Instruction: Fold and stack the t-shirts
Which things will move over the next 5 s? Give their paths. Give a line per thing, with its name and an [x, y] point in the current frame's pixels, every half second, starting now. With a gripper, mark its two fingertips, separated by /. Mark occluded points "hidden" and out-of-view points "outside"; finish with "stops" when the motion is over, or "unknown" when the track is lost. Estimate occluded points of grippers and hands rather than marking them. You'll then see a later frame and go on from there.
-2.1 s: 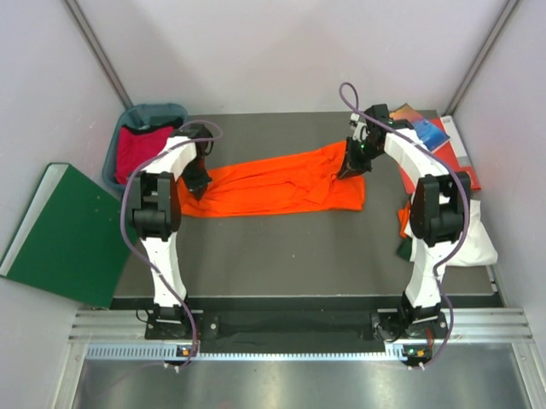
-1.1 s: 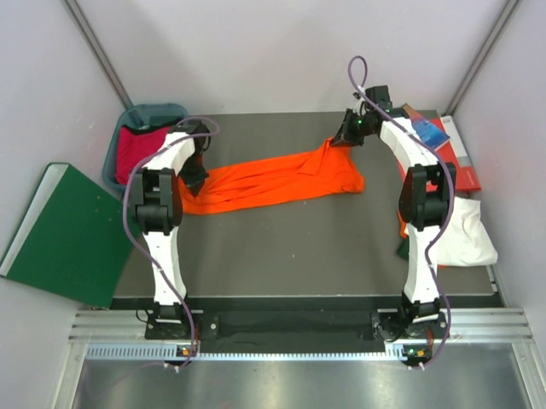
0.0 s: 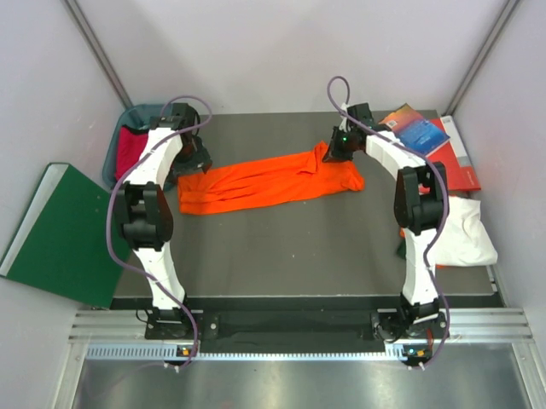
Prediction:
orange t-shirt: [272, 178] [272, 178] [272, 178] [272, 178] [272, 178] [270, 178] [262, 178] [272, 192] [275, 200] stops
robot's left gripper: [177, 183]/[203, 173] [176, 183]/[203, 174] [177, 186]/[203, 177] [185, 186]/[211, 178] [195, 181]/[220, 178] [207, 177]/[207, 177] [205, 187]/[205, 187] [234, 234]/[234, 234] [224, 227]/[253, 227] [224, 235]/[252, 232] [213, 249]/[243, 244]
robot's right gripper: [323, 161]/[323, 161] [316, 167]/[316, 167] [288, 160]/[288, 160] [302, 170]/[302, 170] [338, 188]/[352, 198] [323, 192]/[332, 199] [321, 176]/[321, 176] [312, 144]/[313, 145] [314, 156]/[330, 163] [296, 238]/[311, 243] [264, 280]/[281, 281]

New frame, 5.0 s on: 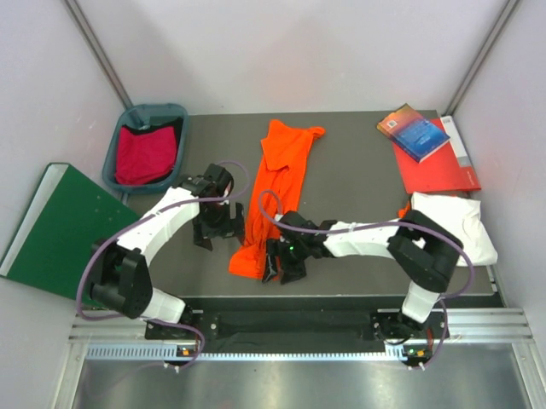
orange t-shirt: [276, 200] [276, 200] [278, 203] [284, 205] [289, 206] stops
robot's left gripper: [213, 249]/[243, 244] [212, 249]/[242, 243] [215, 248]/[244, 243] [231, 259]/[260, 256] [235, 271]/[264, 269] [241, 270]/[270, 269] [242, 268]/[271, 266] [240, 267]/[269, 265] [235, 268]/[264, 266] [242, 286]/[267, 280] [260, 291]/[277, 282]
robot's right gripper: [264, 280]/[281, 281] [268, 276]/[269, 276] [295, 280]/[295, 280] [312, 280]/[313, 280] [316, 294]/[337, 291] [316, 267]/[326, 267] [316, 273]/[324, 273] [312, 266]/[312, 266] [285, 275]/[292, 272] [324, 262]/[339, 263] [321, 279]/[334, 283]

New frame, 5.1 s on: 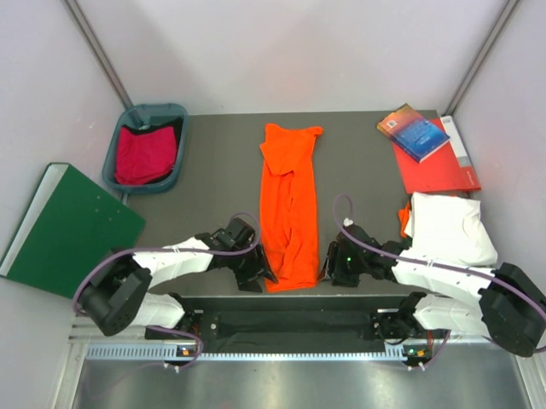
orange t-shirt: [290, 207] [290, 207] [290, 207] [290, 207] [290, 207] [291, 199] [292, 184] [292, 180] stops
robot's left gripper: [262, 290]/[277, 282] [269, 286]/[269, 286] [269, 285]/[269, 285] [269, 285]/[269, 285] [266, 284]/[266, 284] [260, 273]/[260, 273] [269, 215]/[269, 215] [261, 187]/[261, 187] [243, 191]/[268, 182] [253, 222]/[273, 214] [268, 226]/[268, 226]
robot's right gripper: [319, 278]/[332, 281] [303, 271]/[320, 277] [309, 271]/[327, 276] [309, 274]/[326, 279] [311, 277]/[314, 277] [314, 272]/[315, 273] [319, 223]/[320, 223] [309, 190]/[310, 190] [307, 170]/[329, 174] [320, 217]/[340, 222] [314, 223]/[316, 224]

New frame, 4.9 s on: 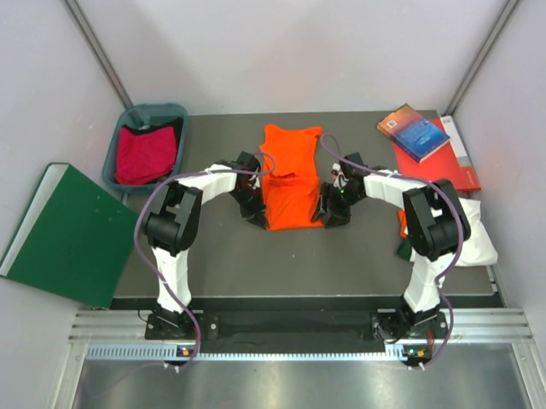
orange t-shirt: [292, 178] [293, 181] [291, 187] [289, 173] [292, 170] [292, 170] [292, 171] [293, 173] [298, 213] [299, 222] [299, 222]
robot's left gripper: [267, 227]/[268, 227] [266, 230]/[266, 230] [267, 219]/[267, 219] [261, 168]/[261, 168] [263, 154]/[273, 149] [251, 165]/[272, 154] [259, 194]/[277, 183] [275, 191]/[275, 191] [274, 239]/[274, 239] [242, 228]/[270, 223] [248, 213]/[276, 210]
robot's right gripper: [313, 221]/[325, 226] [318, 228]/[318, 228] [321, 220]/[321, 220] [310, 158]/[310, 158] [312, 145]/[315, 146] [310, 141]/[328, 147] [313, 175]/[332, 181] [308, 184]/[308, 184] [318, 228]/[319, 228] [329, 217]/[358, 214] [384, 219]/[413, 214]

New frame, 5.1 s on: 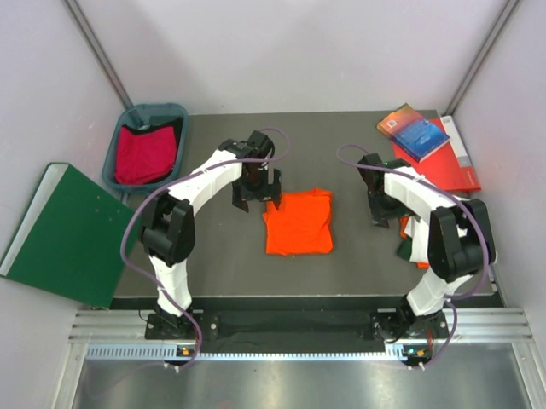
orange t-shirt: [299, 222] [299, 222] [299, 222] [299, 222] [299, 222] [299, 222] [299, 222] [299, 222] [300, 222] [328, 219] [368, 212]
stack of folded white, green and orange shirts: [448, 231] [448, 231] [445, 231] [399, 221] [390, 220] stops
robot's left gripper: [249, 211]/[277, 209] [248, 209]/[276, 207] [246, 208]/[274, 206] [245, 207]/[273, 206] [239, 218]/[266, 217] [248, 222]/[272, 220] [250, 223]/[273, 220] [251, 224]/[274, 220] [249, 221]/[272, 218] [247, 214]/[270, 209] [247, 213]/[270, 210]
robot's right gripper: [391, 225]/[419, 219] [409, 237]/[425, 232] [412, 234]/[412, 234] [359, 226]/[360, 225] [333, 210]/[353, 206] [333, 218]/[353, 223] [324, 215]/[342, 220] [311, 216]/[326, 220] [317, 219]/[318, 219] [342, 207]/[343, 207] [386, 198]/[387, 198]

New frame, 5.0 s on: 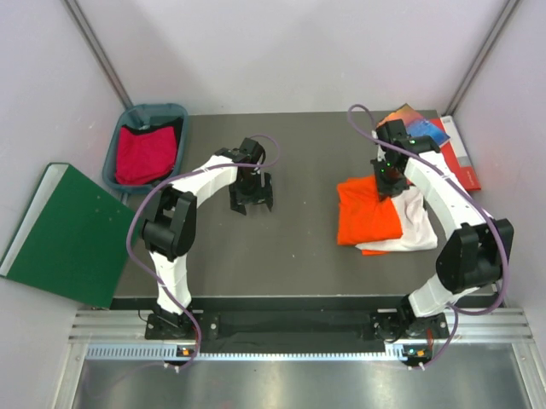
orange t-shirt: [368, 211] [384, 216] [392, 219] [393, 219] [393, 219] [394, 219] [429, 221] [440, 217] [443, 215] [458, 209] [461, 210]
stack of folded white, green and orange shirts: [390, 220] [390, 220] [390, 220] [390, 220] [390, 220] [391, 220] [425, 222] [435, 220] [438, 217] [452, 213] [455, 213]
robot's right gripper: [384, 198]/[385, 198] [412, 208]/[412, 208] [407, 213]/[438, 210] [373, 181]/[376, 181] [340, 217]/[340, 217] [342, 223]/[342, 223] [388, 226]/[388, 226] [403, 228]/[403, 228] [398, 217]/[398, 217] [415, 216]/[415, 216] [413, 211]/[415, 211]

